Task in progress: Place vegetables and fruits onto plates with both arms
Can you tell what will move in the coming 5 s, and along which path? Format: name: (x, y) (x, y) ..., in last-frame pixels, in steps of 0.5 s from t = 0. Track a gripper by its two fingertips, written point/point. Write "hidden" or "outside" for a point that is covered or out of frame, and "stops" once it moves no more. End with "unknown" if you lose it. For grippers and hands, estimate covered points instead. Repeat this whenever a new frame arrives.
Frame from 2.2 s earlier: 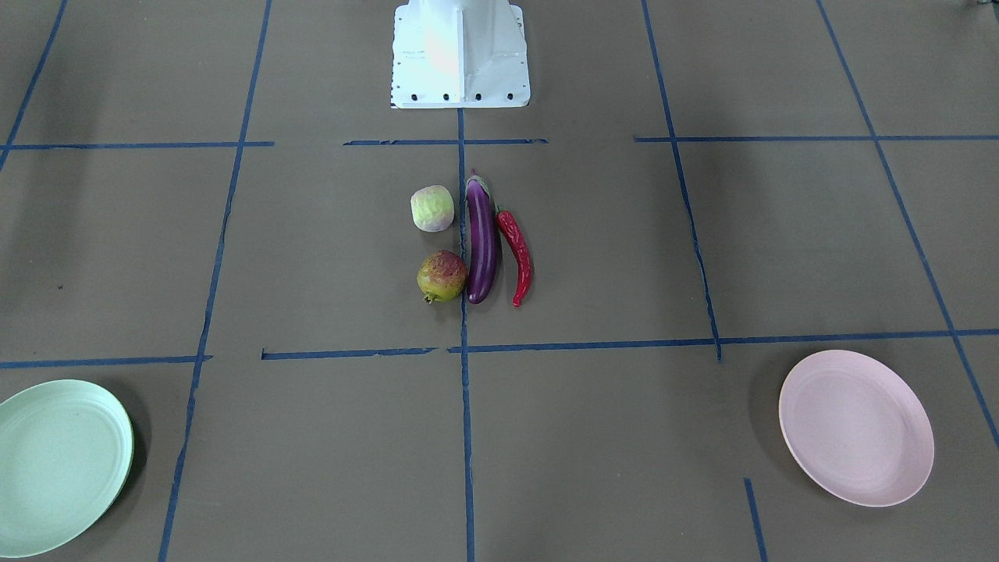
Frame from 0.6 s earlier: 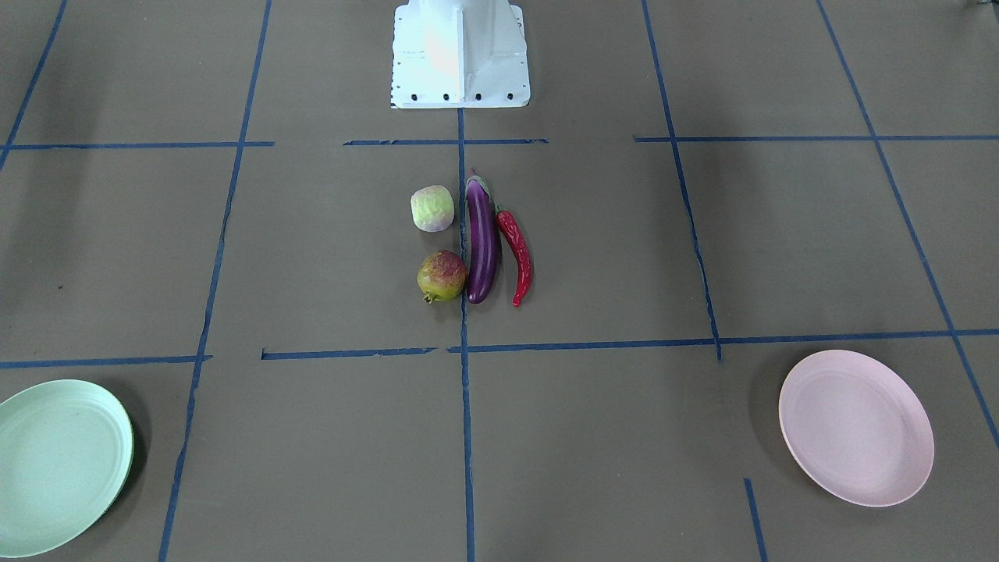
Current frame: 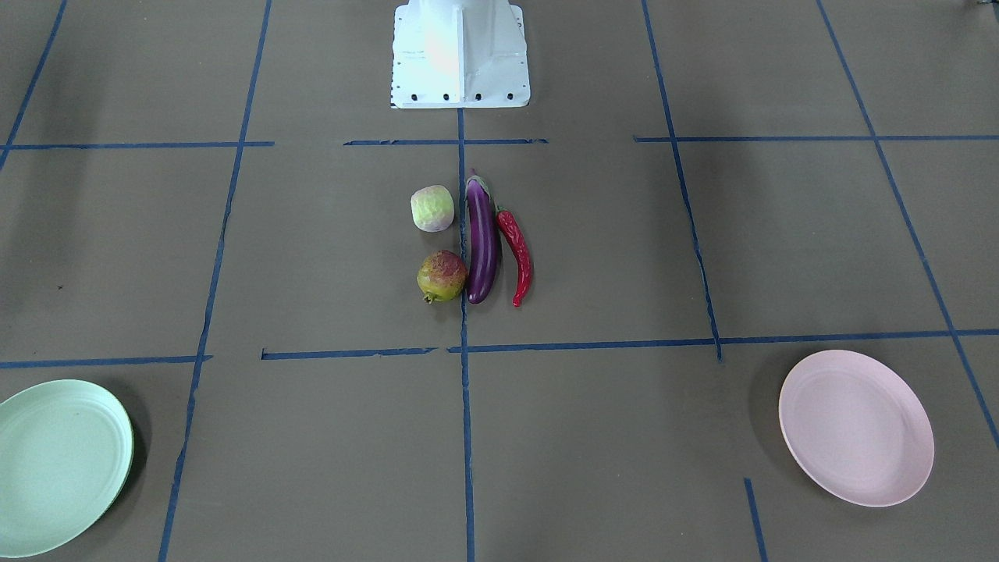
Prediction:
red-green pomegranate: (442, 276) (442, 276) (442, 276) (442, 276) (442, 276) (442, 276) (442, 276) (431, 278) (393, 283) (355, 288) (287, 309)
robot's left gripper: outside outside outside outside outside outside outside outside outside outside (991, 204)/(936, 188)
robot's right gripper: outside outside (27, 212)/outside (155, 242)/(88, 255) (318, 258)/(256, 260) (422, 270)/(365, 261) (460, 281)/(406, 267) (464, 278)/(412, 265) (464, 281)/(413, 268) (447, 282)/(408, 272) (315, 308)/(269, 301)

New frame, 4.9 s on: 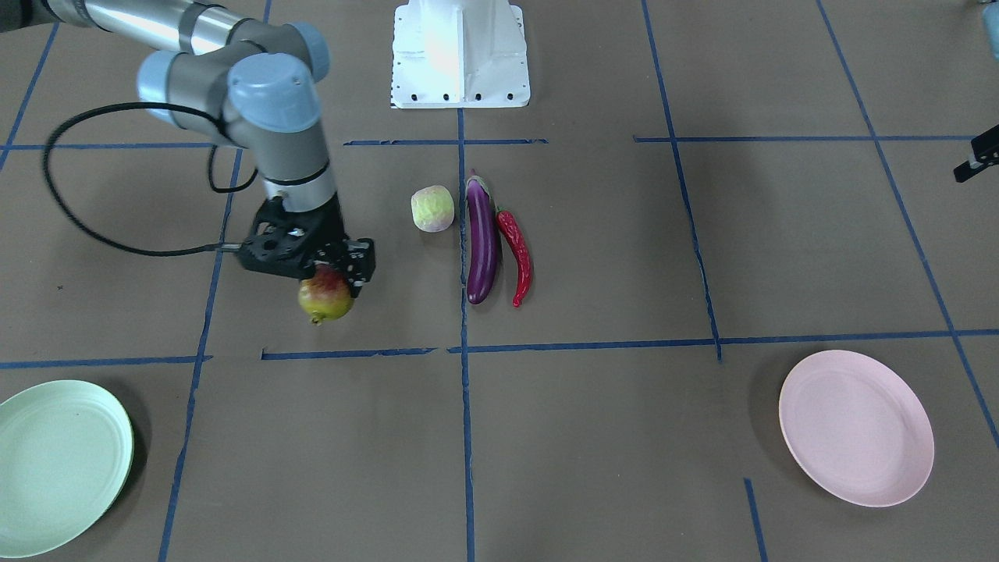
red-green pomegranate: (325, 292) (148, 371) (55, 418) (15, 444) (4, 442) (16, 426) (46, 412) (48, 410) stops
purple eggplant: (482, 240) (482, 240) (482, 240) (482, 240) (482, 240) (482, 240) (498, 248) (620, 309) (743, 370) (859, 428) (871, 440)
robot's left gripper: outside/(961, 183) (877, 227)/(825, 211) (687, 240)/(633, 226) (558, 228)/(507, 217) (513, 243)/(462, 235) (505, 248)/(463, 241) (491, 249)/(468, 247) (518, 276)/(495, 275) (716, 365)/(690, 366) (891, 446)/(866, 449) (930, 461)/(879, 467)
robot's right gripper: (350, 295)/(305, 288) (192, 368)/(137, 361) (31, 431)/outside (19, 447)/outside (40, 443)/outside (60, 437)/outside (82, 422)/(3, 421) (152, 356)/(84, 354) (276, 270)/(219, 266) (341, 234)/(288, 230) (388, 218)/(338, 211)

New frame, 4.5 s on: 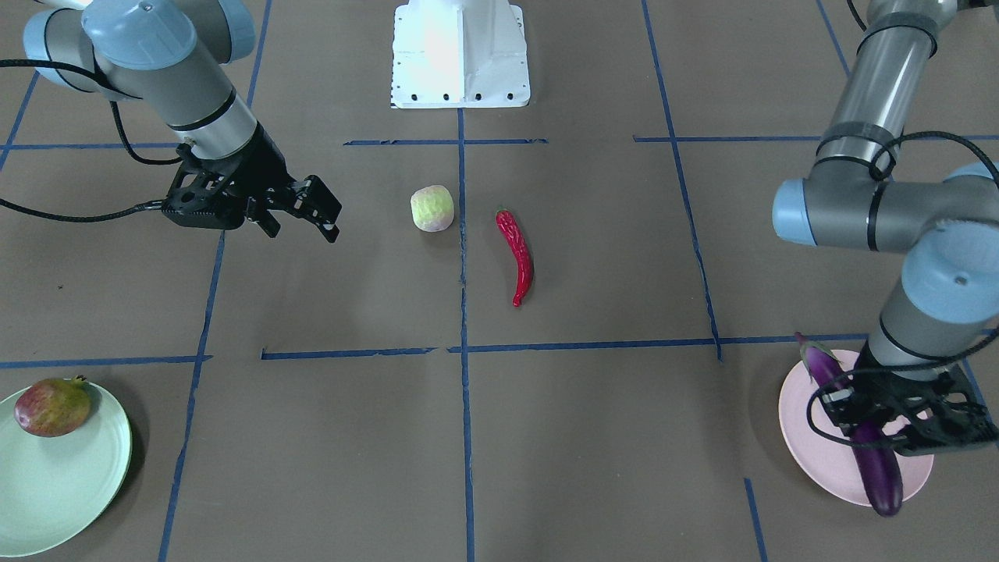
pale green peach: (432, 208) (432, 208) (432, 208) (433, 208) (433, 209) (434, 209) (420, 208) (283, 296) (133, 396) (37, 464) (27, 475)
purple eggplant: (859, 428) (870, 440) (882, 451) stops
robot's left gripper: (887, 444)/(862, 447) (928, 461)/(880, 466) (932, 458)/(862, 464) (919, 451)/(851, 458) (915, 447)/(848, 454) (914, 447)/(846, 453) (861, 420)/(801, 431) (722, 356)/(670, 368) (627, 304)/(578, 315) (578, 277)/(530, 290) (553, 257)/(505, 271)
robot's right gripper: (339, 235)/(286, 231) (385, 219)/(335, 212) (422, 217)/(373, 205) (443, 222)/(395, 210) (456, 213)/(405, 208) (459, 219)/(410, 217) (445, 219)/(405, 217) (342, 285)/(294, 278) (144, 434)/(91, 418) (29, 492)/outside (34, 493)/outside

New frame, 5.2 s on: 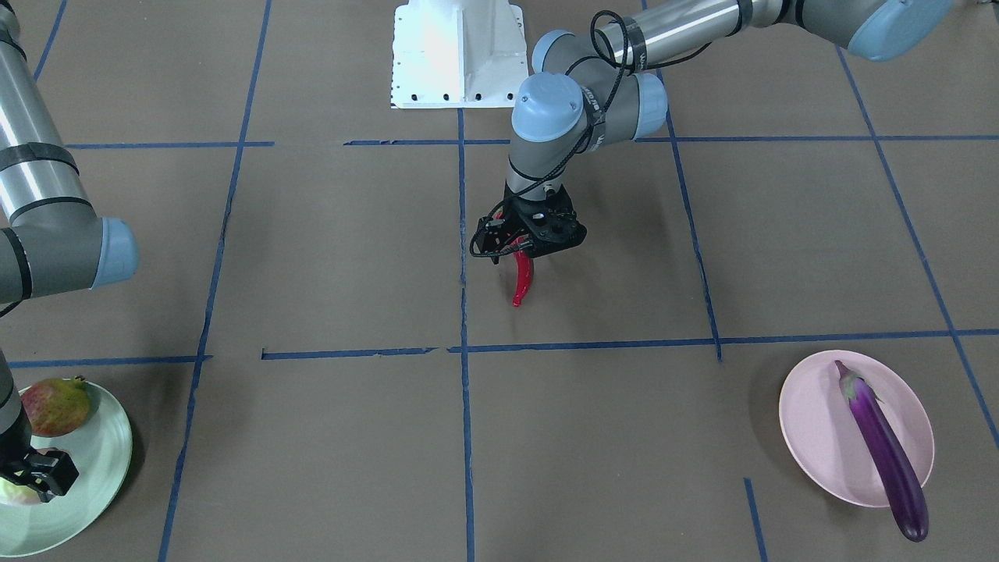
pale green peach: (23, 479) (32, 493) (37, 494) (41, 492) stops
red chili pepper: (518, 256) (514, 259) (617, 309) (733, 366) (850, 423) (862, 439) (850, 445) stops
robot's left gripper: (545, 250)/(497, 263) (528, 251)/(503, 257) (550, 266)/(539, 269) (717, 336)/(704, 338) (868, 419)/(852, 420) (873, 448)/(858, 449) (892, 435)/(832, 438) (920, 380)/(856, 379) outside/(970, 297) outside outside
robot's right gripper: (42, 493)/outside (54, 493)/outside (63, 484)/outside (81, 409)/(8, 400) (86, 348)/(18, 343) (93, 341)/(25, 336) (94, 339)/(27, 334) (35, 308)/outside outside outside outside

